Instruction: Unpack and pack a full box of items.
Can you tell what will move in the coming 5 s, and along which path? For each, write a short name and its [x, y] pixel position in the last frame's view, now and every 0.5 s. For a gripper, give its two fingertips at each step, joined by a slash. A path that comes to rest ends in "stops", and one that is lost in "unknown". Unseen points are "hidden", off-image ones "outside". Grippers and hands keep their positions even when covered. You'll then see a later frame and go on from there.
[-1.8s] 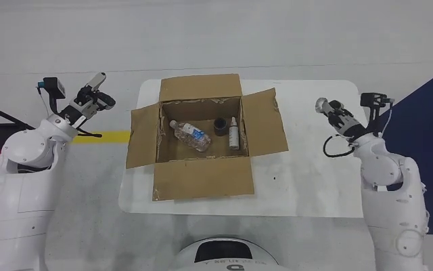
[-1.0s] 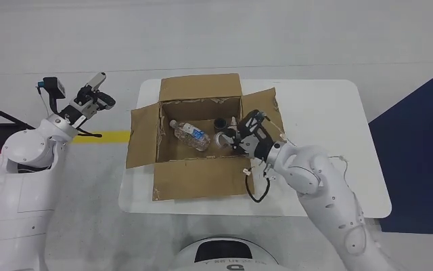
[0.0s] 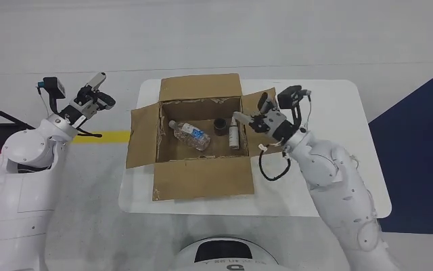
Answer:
robot's left gripper: [110, 97]/[102, 73] [110, 97]/[102, 73] [110, 97]/[102, 73] [110, 97]/[102, 73] [104, 108]/[96, 84] [103, 137]/[100, 114] [126, 139]/[125, 117] [128, 122]/[111, 101] [131, 98]/[111, 78] [159, 104]/[154, 83] [167, 117]/[175, 96]
robot's right gripper: [234, 114]/[260, 96] [312, 88]/[317, 97] [271, 116]/[275, 118] [252, 112]/[249, 113] [213, 125]/[229, 121] [205, 126]/[225, 120] [205, 122]/[228, 116] stops

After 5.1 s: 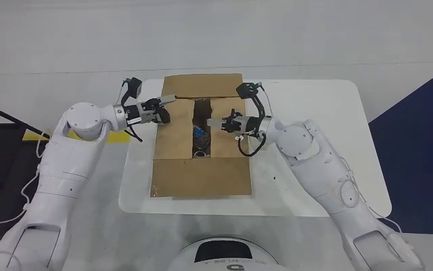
robot's left gripper: [168, 117]/[176, 96] [167, 119]/[178, 101] [172, 112]/[187, 98] [173, 100]/[184, 84] [144, 92]/[136, 70] [140, 94]/[128, 72] [140, 94]/[128, 72] [148, 98]/[141, 78] [162, 107]/[166, 89] [167, 108]/[173, 90] [167, 108]/[173, 90]
robot's right gripper: [206, 122]/[229, 115] [206, 122]/[229, 115] [206, 122]/[229, 115] [206, 122]/[229, 115] [239, 68]/[252, 81] [227, 63]/[240, 81] [234, 68]/[235, 84] [224, 95]/[230, 102] [224, 102]/[230, 102] [227, 103]/[233, 102] [270, 129]/[259, 135]

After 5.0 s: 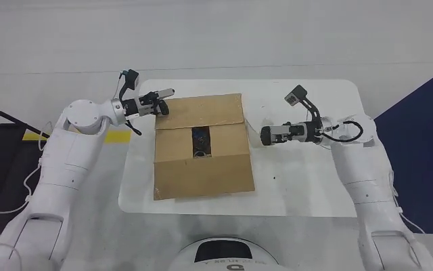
brown cardboard box: [202, 143] [202, 143] [201, 138] [201, 136] stops
robot's left gripper: [167, 108]/[173, 90] [167, 108]/[173, 90] [167, 108]/[173, 90] [167, 108]/[173, 90] [167, 108]/[173, 90] [150, 97]/[141, 78] [167, 120]/[168, 107] [164, 126]/[168, 113] stops
robot's right gripper: [270, 129]/[259, 135] [247, 163]/[253, 169] [253, 165]/[245, 172] [269, 147]/[247, 160] [250, 128]/[237, 139] [233, 115]/[229, 127] [224, 109]/[224, 122] [256, 91]/[245, 104] [256, 94]/[255, 99] [257, 99]/[268, 99] [255, 136]/[274, 119]

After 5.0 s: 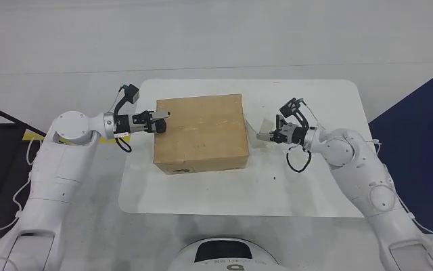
clear packing tape strip: [260, 134] [257, 135] [257, 125] [258, 116] [254, 111] [245, 113] [237, 115] [231, 117] [230, 119] [227, 121] [223, 124]
robot's right gripper: [255, 136]/[274, 119] [243, 149]/[265, 128] [245, 123]/[270, 113] [249, 117]/[276, 109] [239, 115]/[273, 102] [212, 123]/[247, 100] [177, 131]/[210, 103] [237, 108]/[271, 92] [240, 118]/[273, 104] [236, 123]/[270, 108] [213, 125]/[248, 104]

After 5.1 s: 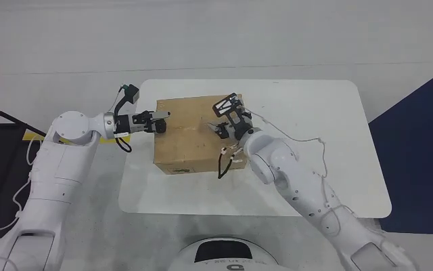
brown cardboard box: [201, 133] [201, 133] [201, 133] [201, 133] [201, 133] [201, 133] [203, 134] [212, 134] [217, 135] [221, 135] [225, 135]
clear packing tape strip: [223, 124] [223, 124] [223, 125] [223, 125] [223, 125] [223, 125] [225, 125] [233, 125] stops
robot's left gripper: [164, 125]/[168, 113] [164, 125]/[168, 113] [164, 125]/[168, 113] [164, 125]/[168, 113] [160, 119]/[162, 105] [141, 130]/[141, 110] [158, 122]/[163, 103] [169, 119]/[178, 102] [176, 119]/[187, 103] [179, 113]/[187, 98] [156, 114]/[154, 95]
robot's right gripper: [206, 126]/[241, 103] [197, 112]/[229, 90] [218, 111]/[247, 92] [226, 110]/[238, 113] [217, 112]/[235, 118] [214, 113]/[232, 119] [217, 115]/[233, 123] [210, 118]/[227, 125] [206, 117]/[224, 126] [200, 117]/[219, 126] [187, 117]/[208, 125]

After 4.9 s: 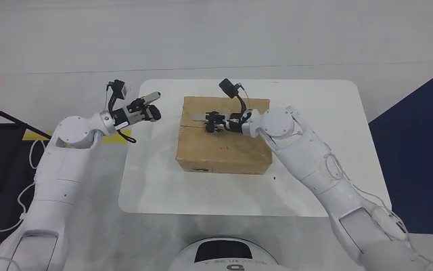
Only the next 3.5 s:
clear packing tape strip: [237, 127] [233, 127] [230, 127] stops
robot's left gripper: [159, 112]/[159, 93] [150, 119]/[145, 100] [142, 124]/[133, 106] [140, 126]/[130, 108] [142, 124]/[134, 106] [144, 123]/[137, 105] [146, 123]/[142, 104] [148, 120]/[146, 102]
robot's right gripper: [190, 117]/[210, 125] [174, 119]/[197, 125] [158, 121]/[184, 127] [144, 109]/[167, 116] [147, 106]/[168, 114] [154, 106]/[172, 118] [195, 87]/[198, 94] [282, 94]/[269, 99]

